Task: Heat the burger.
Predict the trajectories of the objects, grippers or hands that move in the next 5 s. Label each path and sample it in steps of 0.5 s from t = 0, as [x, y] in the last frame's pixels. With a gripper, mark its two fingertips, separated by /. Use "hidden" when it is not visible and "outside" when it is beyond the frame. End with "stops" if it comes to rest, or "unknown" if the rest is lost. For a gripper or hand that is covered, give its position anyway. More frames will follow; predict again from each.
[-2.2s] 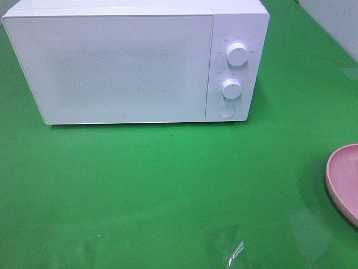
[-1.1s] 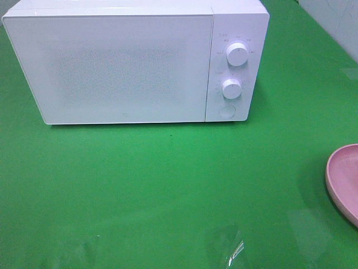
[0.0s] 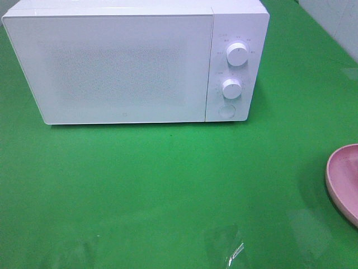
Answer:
black robot gripper: outside [342, 61]/[347, 62] [323, 67]/[328, 68] [285, 80]/[290, 81] [243, 96]/[247, 98] [234, 100]/[238, 101] [244, 95]/[247, 99] [247, 119]/[247, 123] [242, 118]/[242, 122] [237, 116]/[237, 121] [234, 115]/[234, 119]

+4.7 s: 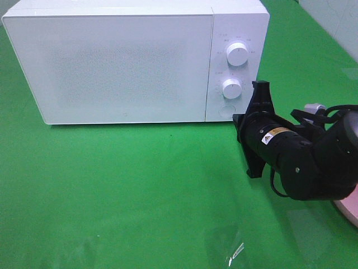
white microwave door: [115, 68] [115, 68] [115, 68] [114, 70] [112, 78] [98, 99] [68, 118] [62, 122] stops
black robot gripper: [235, 116]/[235, 120] [233, 114]/[233, 118] [230, 111]/[230, 115] [228, 109]/[228, 113] [226, 109]/[226, 113] [225, 109]/[225, 113] [225, 109]/[225, 113] [225, 108]/[225, 112] [225, 120]/[226, 124] [223, 140]/[226, 143] [247, 156]/[251, 158]

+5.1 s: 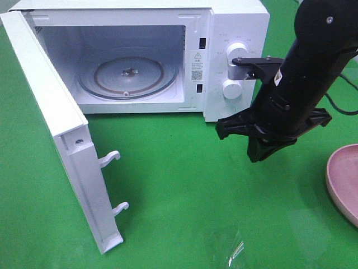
pink plate: [357, 188] [357, 188] [357, 188] [357, 188] [357, 188] [357, 188] [357, 188] hidden hidden hidden [357, 163]
black robot gripper: [252, 160]/[256, 161] [278, 149]/[324, 134] [316, 145]/[357, 130] [317, 170]/[356, 151] [318, 195]/[353, 172] [323, 206]/[350, 185] [333, 207]/[350, 191] [349, 208]/[356, 195] [357, 207]/[357, 196] [357, 199]/[357, 189] [356, 186]/[356, 176]

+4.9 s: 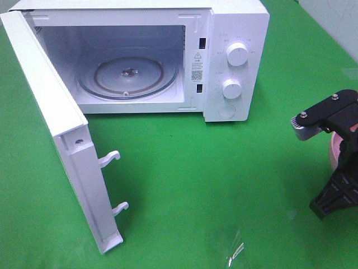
pink plate: [357, 163] [351, 166] [344, 169] [324, 169] [312, 160] [282, 153] [252, 147] [231, 141] [223, 137] [219, 139] [218, 138]
burger with lettuce: hidden hidden [344, 137] [323, 137] [311, 131] [272, 125] [233, 118] [209, 113] [200, 111] [196, 117] [197, 115]
black robot gripper: [357, 186]/[357, 177] [348, 186]/[350, 176] [338, 185]/[342, 175] [324, 180]/[329, 171] [317, 171]/[321, 161] [295, 167]/[299, 157] [273, 163]/[276, 153] [260, 156]/[263, 147] [258, 150]/[262, 140] [262, 148]/[266, 139] [265, 145]/[268, 136]

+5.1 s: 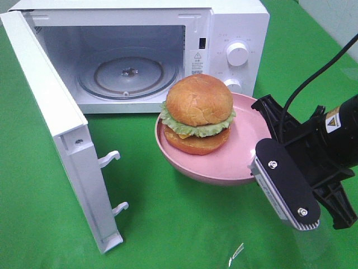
pink plate: [219, 137] [195, 132] [166, 124] [146, 117] [136, 108] [128, 96] [120, 86] [116, 80] [129, 77] stops
burger with lettuce: [198, 114] [175, 109] [150, 103] [132, 94] [123, 85] [117, 75] [110, 65] [107, 59] [118, 58] stops
black robot gripper: [265, 145]/[268, 135] [238, 138]/[241, 129] [203, 130]/[206, 121] [177, 121]/[180, 113] [165, 112]/[167, 105] [153, 101]/[155, 94] [142, 92]/[144, 85] [135, 86]/[138, 80] [144, 84]/[146, 77] [146, 86]/[149, 76] [145, 93]/[150, 65]

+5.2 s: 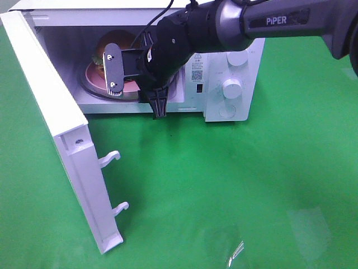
black robot gripper: [145, 96]/[150, 61] [151, 98]/[157, 49] [164, 104]/[172, 48] [190, 114]/[205, 59] [235, 126]/[258, 73] [310, 140]/[335, 103] [348, 156]/[357, 129] outside outside outside outside

